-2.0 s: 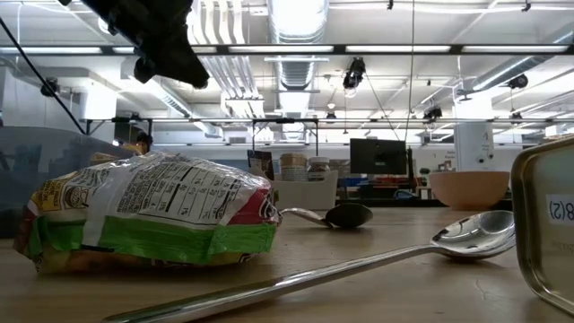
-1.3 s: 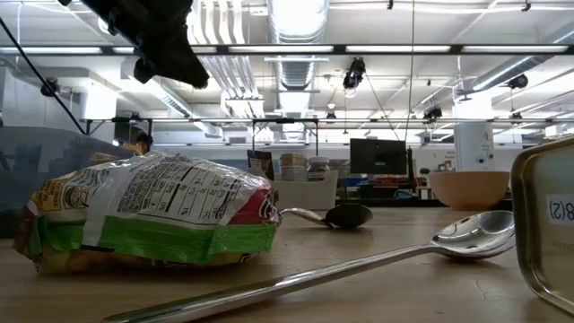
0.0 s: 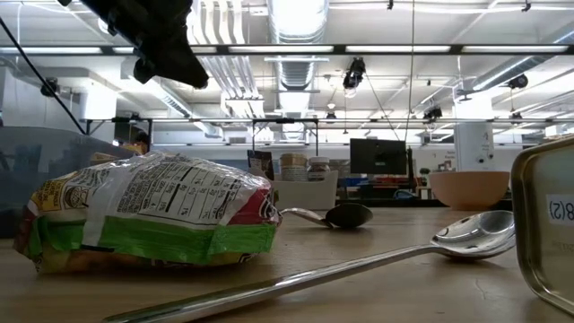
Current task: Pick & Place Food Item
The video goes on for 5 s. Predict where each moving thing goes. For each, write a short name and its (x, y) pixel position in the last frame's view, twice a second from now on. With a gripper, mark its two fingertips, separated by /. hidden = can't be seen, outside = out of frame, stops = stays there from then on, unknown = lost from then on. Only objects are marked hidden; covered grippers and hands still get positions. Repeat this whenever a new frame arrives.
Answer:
small clear spice jar: hidden hidden hidden hidden (491, 184) (464, 189) (435, 190) (428, 193) (425, 198) (422, 203) (426, 203)
robot's right gripper: outside outside outside outside (472, 179)/(502, 198) (438, 201)/(463, 211) (415, 200)/(437, 209) (406, 203)/(431, 212) (406, 210)/(437, 219) (399, 203)/(428, 213) (398, 196)/(427, 205)

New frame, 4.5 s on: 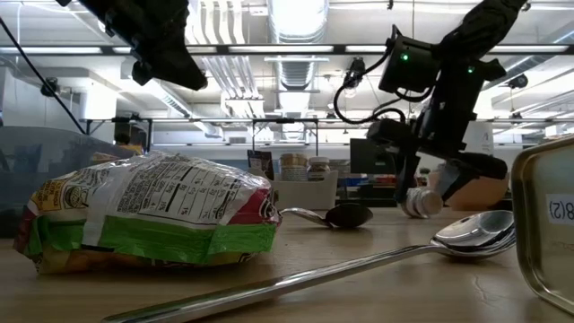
small clear spice jar: (422, 203) (426, 203) (431, 203) (429, 203) (417, 203) (420, 203) (423, 203) (425, 203) (424, 203) (413, 203) (374, 179)
robot's right gripper: (399, 203)/(428, 213) (398, 196)/(427, 205) (384, 158)/(405, 163) (391, 114)/(379, 116) (429, 151)/(398, 154) (420, 175)/(388, 178) (445, 179)/(410, 182) (446, 199)/(411, 199) (438, 210)/(406, 208) (429, 214)/(400, 210) (384, 193)/(367, 185)

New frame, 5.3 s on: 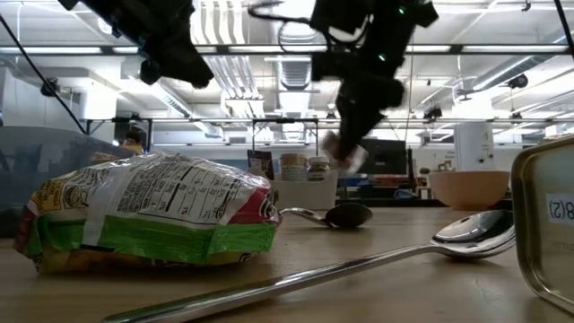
small clear spice jar: (344, 152) (298, 96) (287, 84) (281, 81) (276, 81) (273, 82) (270, 83) (267, 83) (265, 84) (259, 86) (252, 83)
robot's left gripper: (209, 84)/(213, 78) (245, 85)/(250, 74) (260, 73)/(264, 61) (261, 66)/(262, 51) (260, 65)/(262, 56) (267, 71)/(269, 66) (268, 73)/(268, 71) (265, 76)/(263, 74) (261, 73)/(259, 69) (258, 74)/(257, 69) (249, 73)/(249, 68)
robot's right gripper: (339, 158)/(338, 156) (281, 92)/(288, 89) (277, 89)/(284, 86) (270, 88)/(277, 85) (265, 85)/(272, 83) (262, 82)/(268, 80) (260, 82)/(267, 81) (259, 81)/(264, 80) (257, 78)/(264, 77) (257, 78)/(265, 77) (261, 79)/(270, 80)

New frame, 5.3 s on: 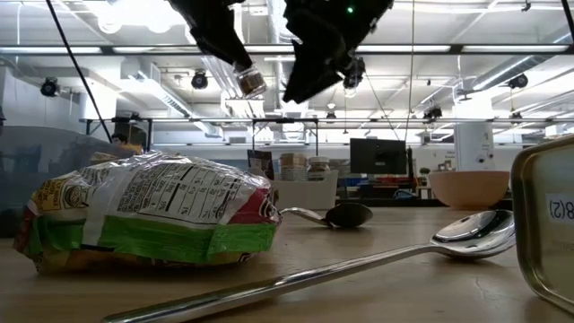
small clear spice jar: (249, 79) (257, 97) (265, 116) (268, 138) (265, 162) (263, 175) (263, 178) hidden hidden hidden hidden
robot's left gripper: (246, 69)/(248, 65) (240, 86)/(243, 83) (258, 107)/(260, 105) (268, 131)/(269, 130) (268, 155)/(270, 154) (267, 169)/(269, 169) (265, 179)/(267, 178) (266, 187)/(267, 186) (264, 187)/(268, 186) (262, 177)/(266, 176) (255, 138)/(257, 134)
robot's right gripper: (285, 101)/(296, 103) (329, 119)/(339, 120) (371, 85)/(375, 87) (399, 98)/(402, 99) (409, 122)/(412, 120) (396, 113)/(398, 112) stops

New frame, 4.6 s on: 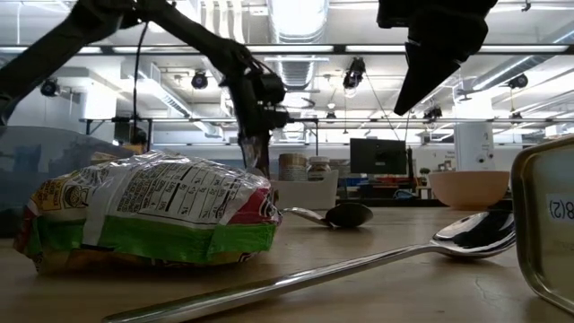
spoon with orange handle: (271, 216) (271, 216) (271, 216) (271, 216) (271, 216) (271, 216) (271, 216) (266, 214) (259, 212) (253, 210) (273, 78)
robot's left gripper: (261, 169)/(265, 167) (255, 134)/(257, 130) (276, 131)/(265, 129) (312, 150)/(293, 156) (314, 154)/(293, 160) (300, 159)/(296, 151) (279, 191)/(280, 185) (274, 211)/(273, 208) (277, 227)/(278, 227) (271, 220)/(271, 220) (307, 68)/(307, 68)
robot's right gripper: (397, 114)/(398, 113) (398, 115)/(399, 114) (401, 116)/(401, 115) (420, 88)/(416, 97) (426, 69)/(422, 80) (423, 63)/(419, 76) (423, 63)/(418, 75) (423, 62)/(418, 75) (422, 62)/(417, 74) (422, 61)/(418, 75) (373, 3)/(369, 30)

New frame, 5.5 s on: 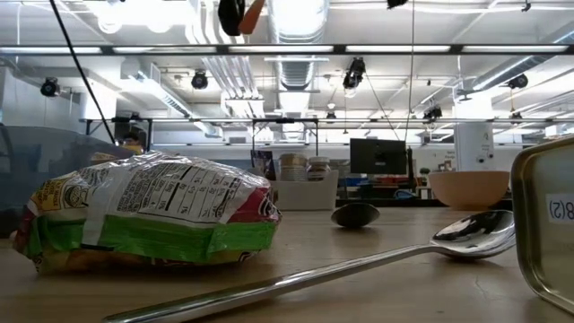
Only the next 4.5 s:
spoon with orange handle: (261, 2) (244, 0) hidden hidden (270, 0) (276, 1) (277, 1) (272, 2) (265, 4) hidden
robot's left gripper: outside outside outside outside outside outside outside outside/(235, 11) outside/(238, 4) outside
robot's right gripper: outside outside outside outside outside outside (274, 11)/(274, 11) (267, 5)/(267, 5) (257, 11)/(257, 11) outside

